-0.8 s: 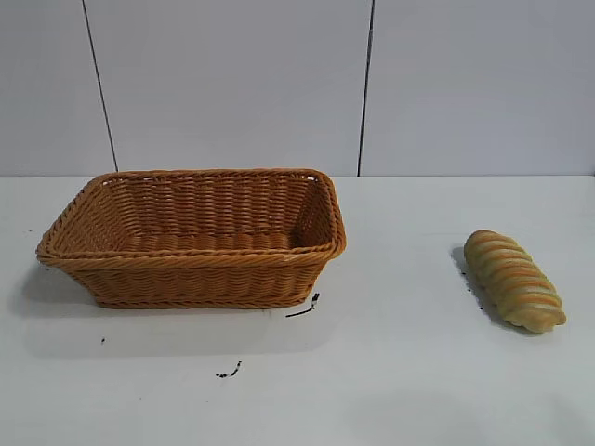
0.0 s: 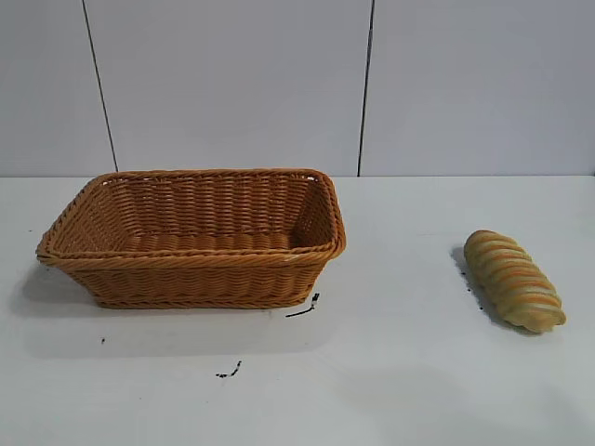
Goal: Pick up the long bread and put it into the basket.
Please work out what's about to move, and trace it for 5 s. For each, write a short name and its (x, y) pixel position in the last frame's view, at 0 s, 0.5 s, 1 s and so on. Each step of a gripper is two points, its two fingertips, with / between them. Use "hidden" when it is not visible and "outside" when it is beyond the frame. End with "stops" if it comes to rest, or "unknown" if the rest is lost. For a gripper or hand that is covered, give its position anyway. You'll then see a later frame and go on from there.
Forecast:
long ridged bread loaf: (513, 281) (513, 281) (513, 281) (513, 281) (513, 281) (513, 281) (513, 281) (518, 270) (495, 185) (398, 111) (269, 112)
black robot gripper: outside outside outside (509, 232)/(581, 229) (473, 253)/(557, 249) (466, 282)/(547, 277) (471, 290)/(546, 281) (492, 282)/(538, 268) (476, 196)/(508, 181) (382, 125)/(412, 108) (261, 131)/(282, 116)

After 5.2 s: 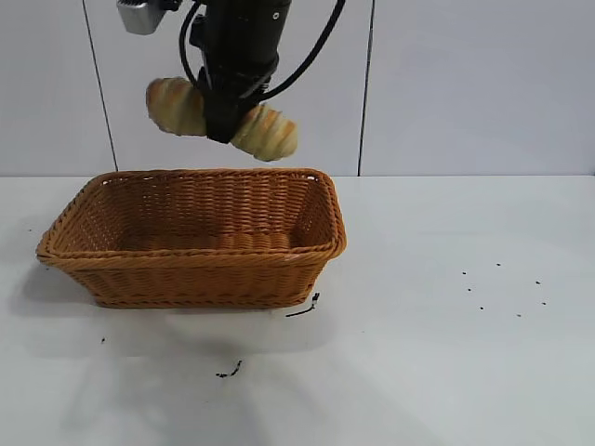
long ridged bread loaf: (221, 118) (205, 180) (203, 226) (195, 241) (199, 231) stops
black robot gripper: (218, 141)/(233, 126) (206, 200)/(221, 186) (205, 244)/(220, 229) (199, 235)/(217, 218) (226, 139)/(247, 129) (351, 108)/(400, 100) (476, 76)/(553, 72) outside outside outside outside

